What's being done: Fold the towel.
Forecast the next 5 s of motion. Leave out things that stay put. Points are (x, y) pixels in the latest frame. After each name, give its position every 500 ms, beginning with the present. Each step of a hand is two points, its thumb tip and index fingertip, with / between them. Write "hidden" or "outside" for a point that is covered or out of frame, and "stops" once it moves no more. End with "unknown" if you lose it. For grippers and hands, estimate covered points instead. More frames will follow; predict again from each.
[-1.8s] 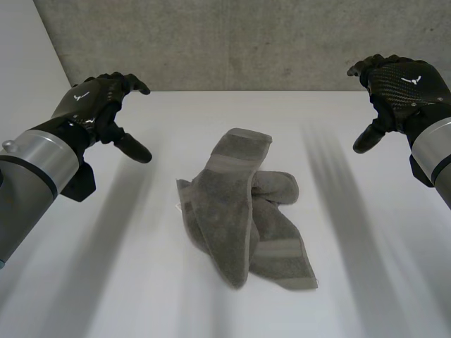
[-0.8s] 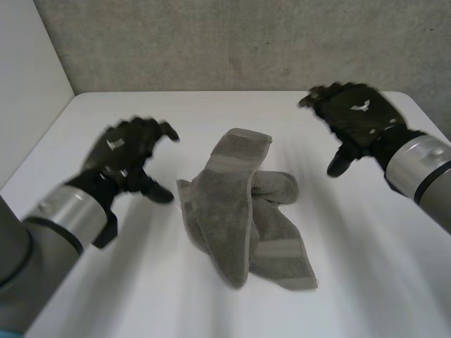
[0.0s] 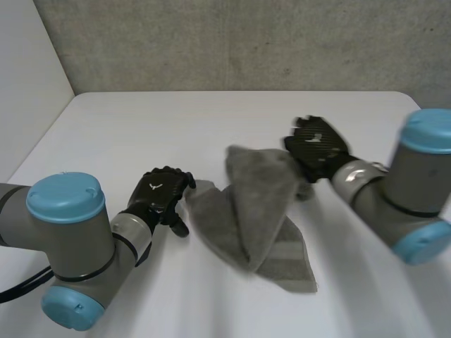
gray towel: (256, 213) (279, 214) (299, 215) (288, 184) (260, 154) (224, 196) (224, 208) (225, 208) (228, 210) (235, 216) (240, 220)
left robot hand: (186, 234)/(194, 187) (215, 223)/(230, 176) (242, 213)/(262, 172) (216, 164)/(232, 135) (169, 121)/(182, 95) (156, 198)/(171, 170) (160, 225)/(180, 185) (171, 219)/(196, 175) (184, 222)/(211, 186) (205, 230)/(231, 204) (193, 219)/(210, 200)
right robot hand: (300, 173)/(287, 146) (334, 188)/(322, 165) (362, 200)/(351, 180) (352, 151)/(339, 131) (335, 121)/(315, 94) (319, 231)/(290, 185) (299, 243)/(273, 203) (264, 237)/(244, 211) (264, 225)/(250, 209) (283, 226)/(268, 211) (302, 217)/(288, 201)

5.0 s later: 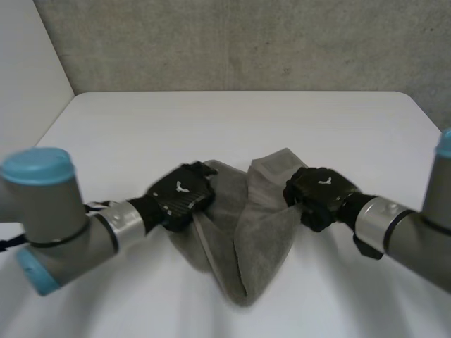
gray towel: (240, 220) (244, 224) (244, 225) (243, 225) (229, 154) (211, 64) (244, 134) (235, 176) (235, 172) (232, 179) (232, 169)
left robot hand: (193, 219)/(210, 200) (179, 218)/(194, 203) (173, 218)/(188, 204) (170, 219)/(185, 204) outside outside (121, 152)/(132, 131) (128, 209)/(138, 187) (113, 199)/(124, 175) (100, 195)/(110, 173) (90, 166)/(99, 145)
right robot hand: (302, 217)/(288, 201) (305, 237)/(293, 224) (310, 247)/(297, 234) (315, 255)/(301, 241) outside outside (345, 131)/(332, 112) (334, 206)/(320, 189) (342, 205)/(330, 186) (339, 228)/(329, 208) (358, 178)/(348, 165)

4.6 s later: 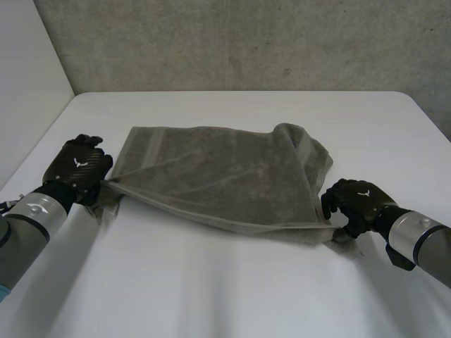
gray towel: (230, 182) (233, 165) (241, 192) (233, 192) (226, 193) (227, 196) (233, 198) (246, 200) (263, 201) (268, 199) (235, 208)
left robot hand: (97, 195)/(106, 174) (89, 158)/(97, 137) (99, 158)/(107, 139) (115, 165)/(125, 145) (126, 176)/(139, 154) (114, 209)/(135, 168) (110, 227)/(134, 182) (111, 235)/(134, 192) (111, 232)/(132, 188) (109, 215)/(129, 169) (115, 204)/(135, 156)
right robot hand: (337, 236)/(327, 216) (364, 164)/(353, 152) (387, 143)/(375, 134) (363, 152)/(350, 140) (345, 169)/(330, 151) (350, 220)/(329, 183) (367, 237)/(348, 201) (393, 229)/(380, 205) (391, 200)/(379, 183) (280, 128)/(261, 102) (204, 208)/(176, 173)

